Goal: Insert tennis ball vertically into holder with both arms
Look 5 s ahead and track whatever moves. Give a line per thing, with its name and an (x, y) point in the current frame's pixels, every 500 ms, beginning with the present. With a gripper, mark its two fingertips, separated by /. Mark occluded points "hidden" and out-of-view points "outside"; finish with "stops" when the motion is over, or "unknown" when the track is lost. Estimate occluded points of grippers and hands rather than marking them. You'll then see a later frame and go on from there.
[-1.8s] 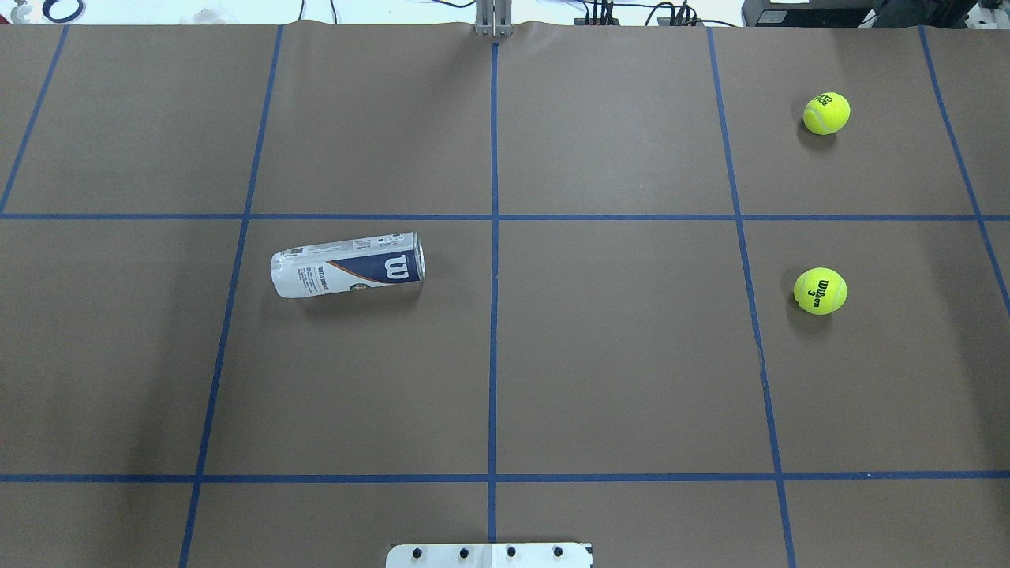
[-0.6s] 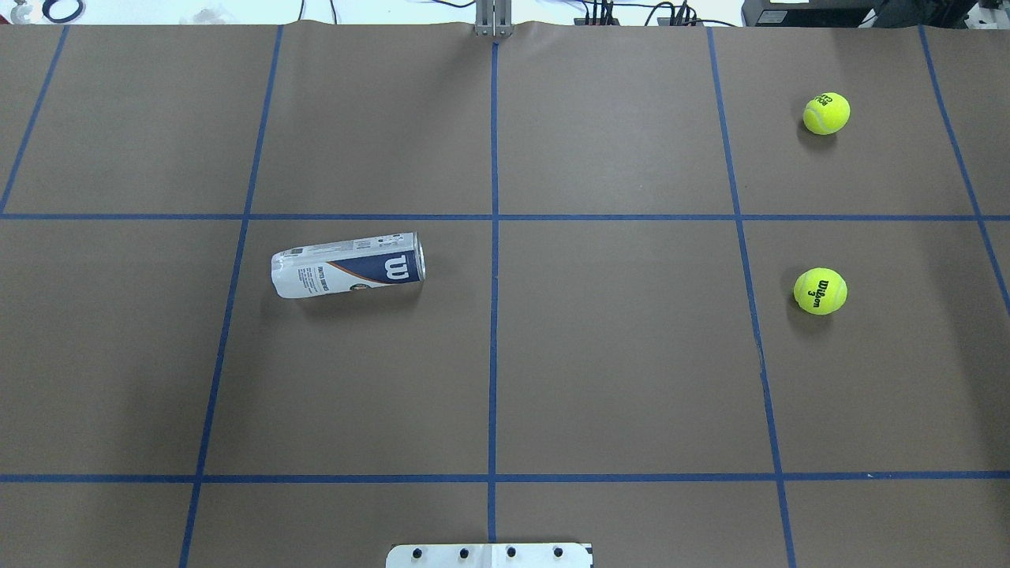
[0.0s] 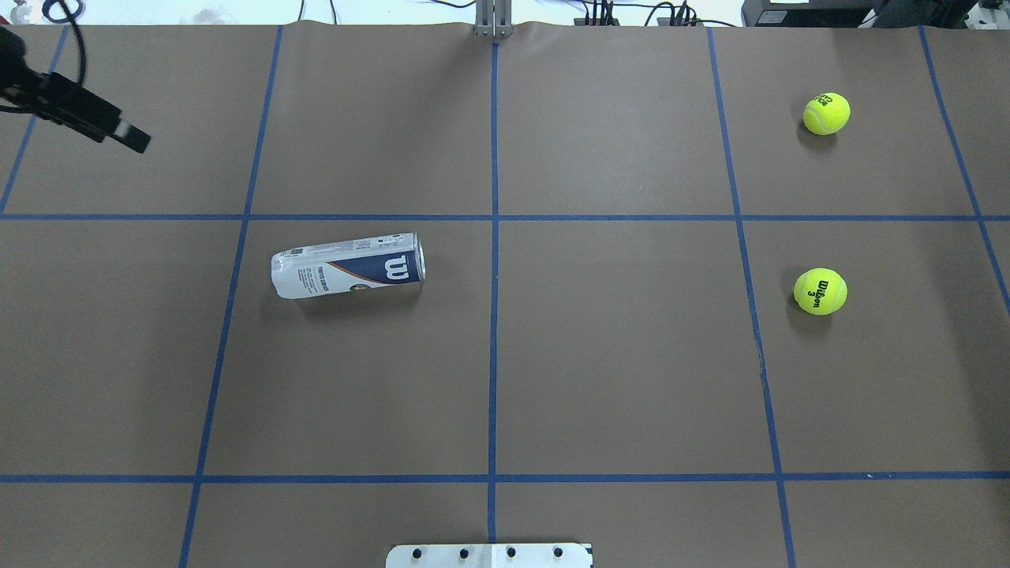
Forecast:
robot's left gripper: (110, 138)/(149, 148) (236, 146)/(277, 170) (329, 157)/(358, 206) (387, 186)/(402, 238) (411, 208)/(421, 268) (411, 224)/(419, 281) (408, 225)/(413, 281) (408, 228)/(413, 282) (414, 233)/(419, 287) stops

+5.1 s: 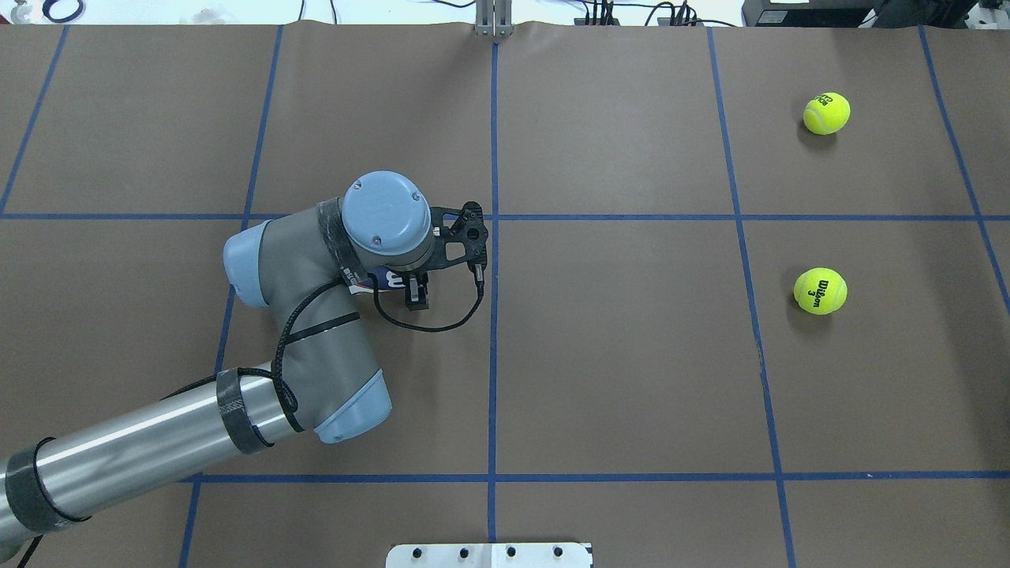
Wilson tennis ball can: (352, 268) (358, 264) (381, 235) (407, 195) (413, 179) (415, 179) (413, 196) (415, 205) (423, 215) (429, 221) (430, 226)
robot's left gripper: (414, 237)/(419, 291) (421, 237)/(425, 282) (441, 188)/(454, 238) (455, 114)/(486, 167) (434, 93)/(476, 137) (390, 102)/(431, 135) (385, 143)/(423, 174) (388, 149)/(426, 182) (398, 159)/(435, 192) (402, 167)/(440, 199) (404, 174)/(441, 206)

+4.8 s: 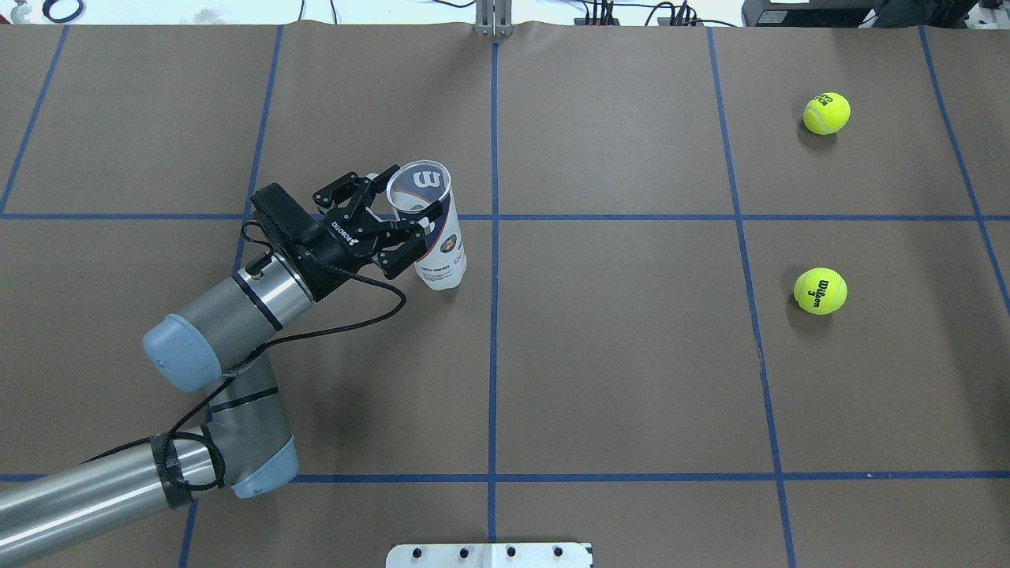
Wilson tennis ball can: (429, 224) (431, 230) (441, 233) (443, 234) stops
robot's left gripper: (403, 172)/(440, 204) (406, 179)/(442, 211) (415, 175)/(456, 210) (411, 171)/(456, 211) (412, 166)/(458, 207) (407, 161)/(454, 204) (330, 171)/(374, 221) (279, 201)/(321, 249) (300, 223)/(340, 269) (358, 246)/(395, 288) (377, 253)/(415, 294)
robot's right gripper: outside outside outside outside outside outside outside outside (968, 200)/outside (884, 220)/(949, 222) (844, 239)/(908, 237)

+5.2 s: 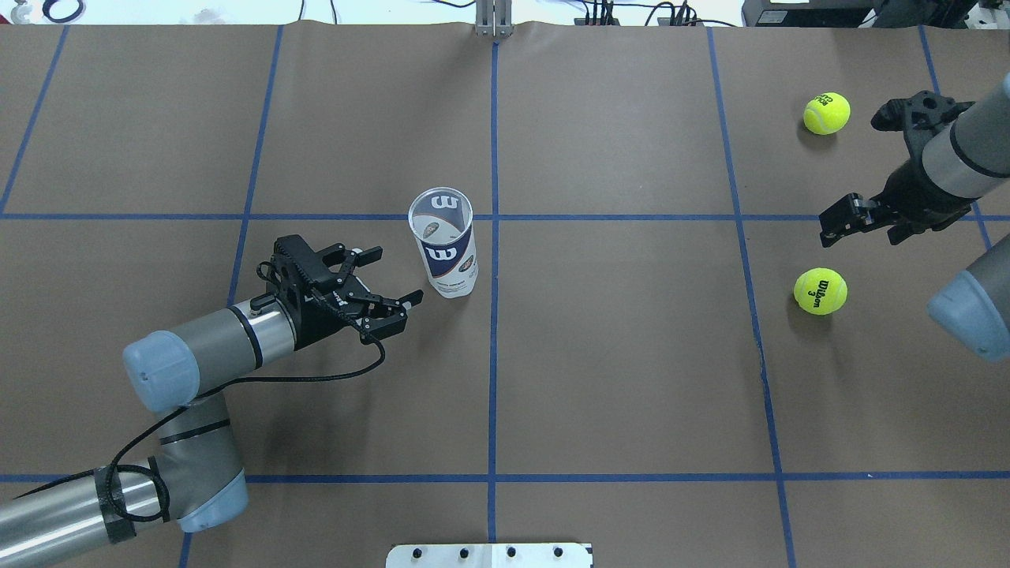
yellow tennis ball: (819, 290) (819, 290) (819, 290) (819, 290) (819, 289) (810, 260) (802, 231) (793, 201) (777, 186) (765, 178) (754, 173)
robot's left gripper: (383, 253)/(420, 293) (384, 254)/(421, 294) (382, 253)/(419, 293) (378, 255)/(415, 295) (377, 256)/(414, 296) (376, 256)/(413, 296) (379, 256)/(415, 296) (397, 261)/(433, 301) (401, 250)/(440, 288) (405, 253)/(444, 290) (415, 254)/(454, 292)
robot's right gripper: (824, 243)/(886, 240) (813, 255)/(875, 251) (803, 277)/(862, 271) (793, 290)/(851, 282) (790, 290)/(846, 280) (797, 289)/(836, 280) (798, 245)/(839, 238) (771, 200)/(812, 196) (754, 182)/(796, 179) (741, 174)/(782, 171) (731, 168)/(772, 166)

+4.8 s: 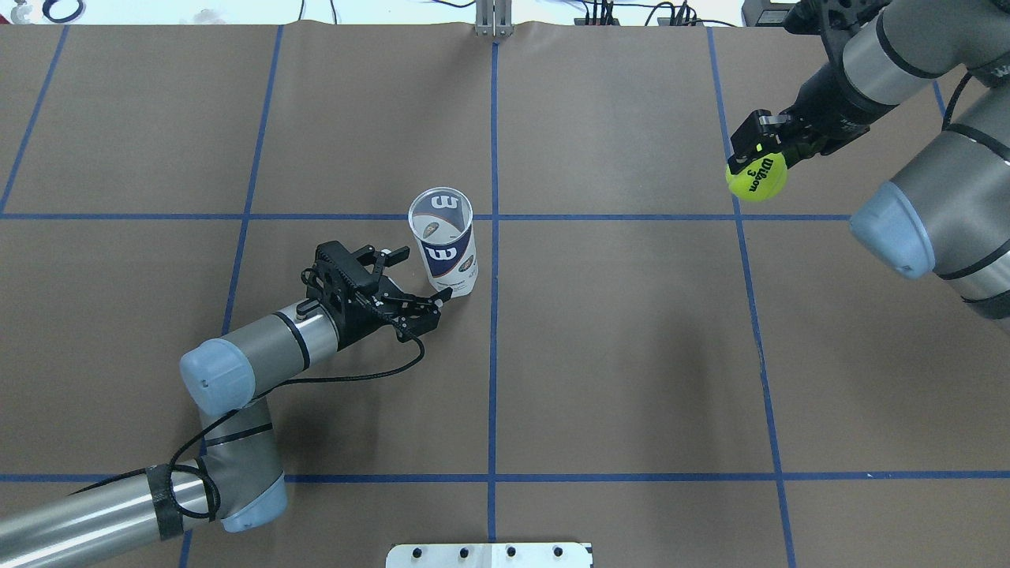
yellow tennis ball: (756, 174) (749, 171) (743, 168) (733, 163) (705, 162) (683, 160) (646, 156) (587, 156) (527, 156) (493, 162) (466, 170)
robot's left gripper: (410, 253)/(449, 291) (421, 254)/(460, 292) (430, 250)/(469, 288) (435, 248)/(475, 285) (437, 244)/(477, 281) (436, 242)/(477, 278) (447, 239)/(488, 274) (451, 239)/(488, 271) (456, 241)/(487, 267) stops
robot's right gripper: (733, 170)/(774, 167) (727, 167)/(769, 165) (720, 162)/(762, 161) (711, 156)/(753, 156) (681, 155)/(722, 160) (657, 149)/(699, 156) (638, 144)/(681, 152) (611, 137)/(655, 148) (517, 134)/(566, 151) (449, 158)/(499, 172) (439, 158)/(488, 171)

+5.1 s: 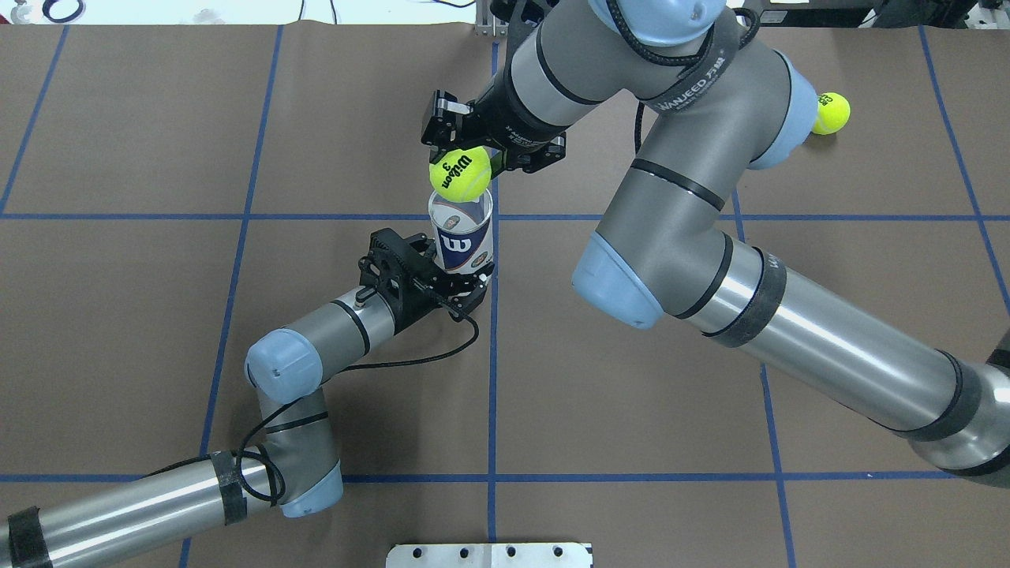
yellow tennis ball: (461, 172) (460, 182) (459, 192) (458, 200) (458, 200) (460, 222) (462, 254) stops
robot's right gripper: (437, 158)/(486, 172) (432, 163)/(481, 175) (422, 158)/(492, 175) (416, 151)/(483, 170) (441, 159)/(447, 161) (451, 178)/(451, 178) (450, 173)/(450, 173) (559, 69)/(562, 70) (734, 35)/(787, 34) (812, 75)/(866, 61) (826, 102)/(875, 85)

